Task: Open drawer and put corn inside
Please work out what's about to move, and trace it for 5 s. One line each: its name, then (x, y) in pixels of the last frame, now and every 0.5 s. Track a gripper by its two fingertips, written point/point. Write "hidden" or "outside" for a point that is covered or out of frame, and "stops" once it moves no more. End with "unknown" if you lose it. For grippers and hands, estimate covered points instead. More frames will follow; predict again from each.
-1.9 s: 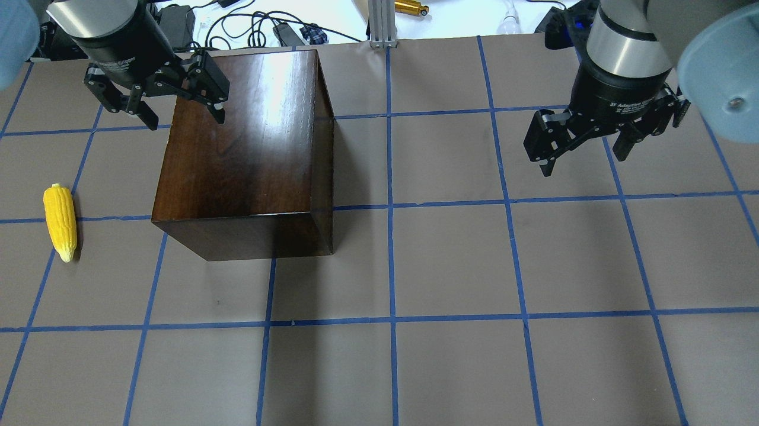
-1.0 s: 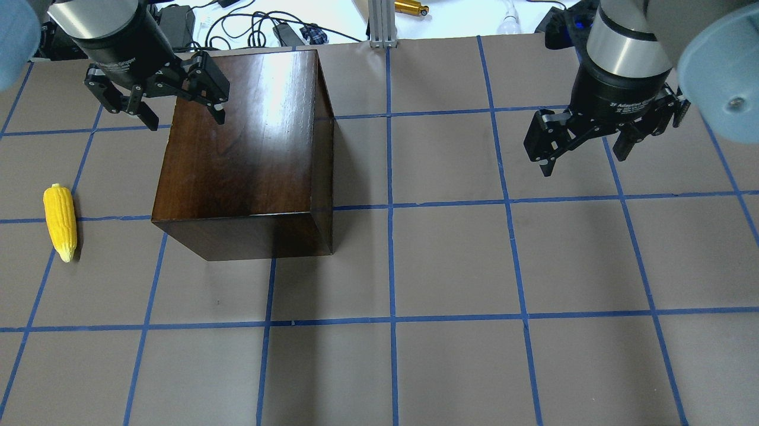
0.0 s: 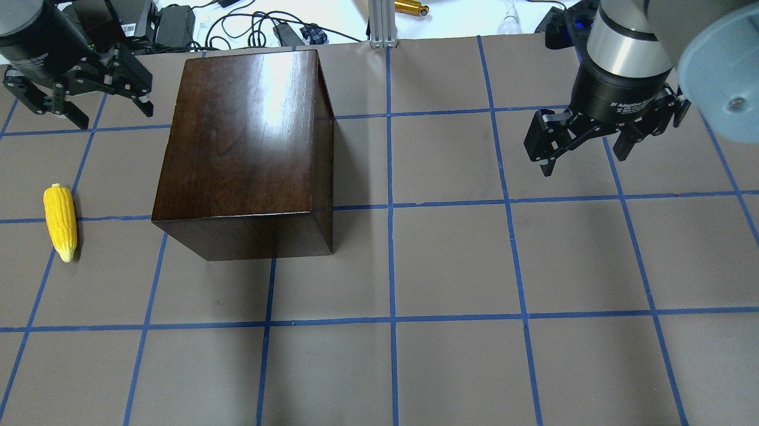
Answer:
robot's left gripper: (88, 125)/(148, 113) (13, 139)/(69, 126) (31, 154)/(77, 144) (83, 151)/(115, 141) (115, 159)/(141, 148) (140, 160)/(165, 148) (148, 166)/(173, 154) (153, 170)/(178, 158) (154, 171)/(178, 160) stops

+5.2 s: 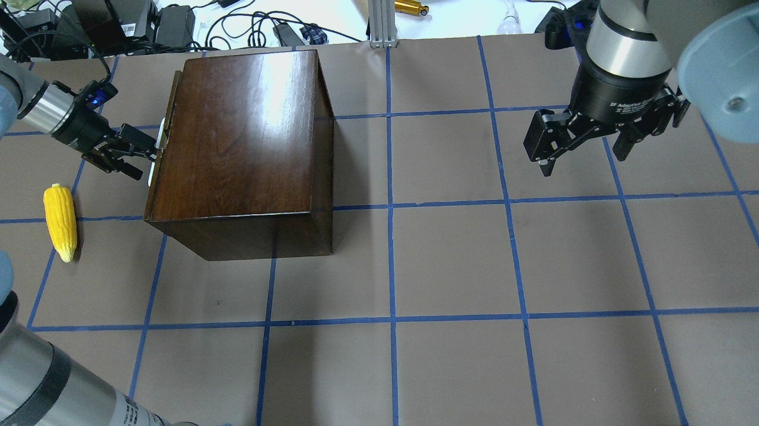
wooden drawer with white handle: (216, 153) (202, 154) (189, 155) (181, 155) (172, 157) (165, 157) (160, 158) stops
robot's left gripper: (142, 176)/(167, 165) (129, 179)/(154, 167) (117, 183)/(141, 169) (107, 186)/(131, 173) (99, 190)/(123, 176) (92, 192)/(115, 179) (85, 195)/(109, 181) (76, 189)/(101, 175) (43, 177)/(74, 165) (3, 178)/(44, 170) outside/(37, 181)

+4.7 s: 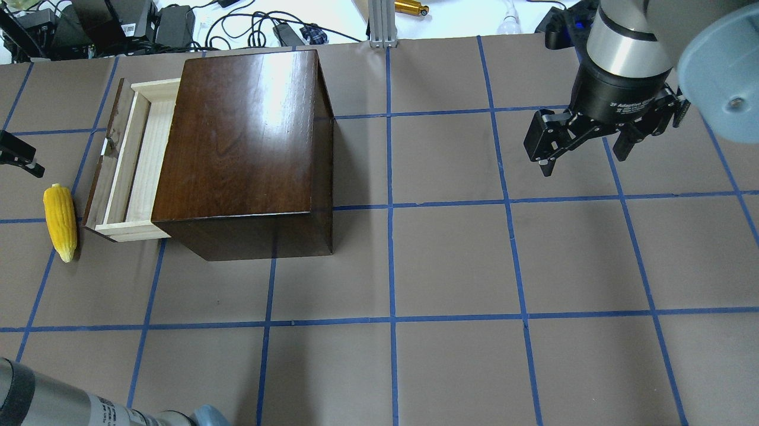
yellow corn cob: (60, 221) (60, 221) (60, 221) (60, 221) (60, 221) (62, 222) (58, 221) (36, 206) (13, 191) (43, 161) (73, 132)
robot's left gripper: outside/(40, 174) outside/(40, 186) (18, 200)/(57, 198) (41, 213)/(77, 211) (49, 219)/(84, 218) (52, 219)/(83, 218) (60, 219)/(77, 219) (56, 216)/(73, 216) (35, 195)/(43, 195) (27, 158)/(30, 158) (85, 127)/(87, 127)

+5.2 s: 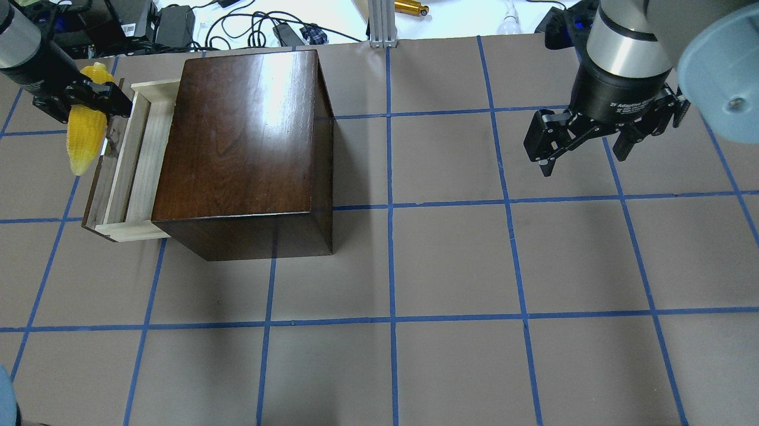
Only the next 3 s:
yellow corn cob: (88, 118) (101, 128) (116, 137) (144, 152) stops
robot's left gripper: (111, 126)/(114, 126) (130, 140)/(132, 140) (125, 142)/(145, 140) (105, 134)/(150, 130) (88, 121)/(139, 119) (76, 124)/(134, 123) (162, 138)/(222, 135)

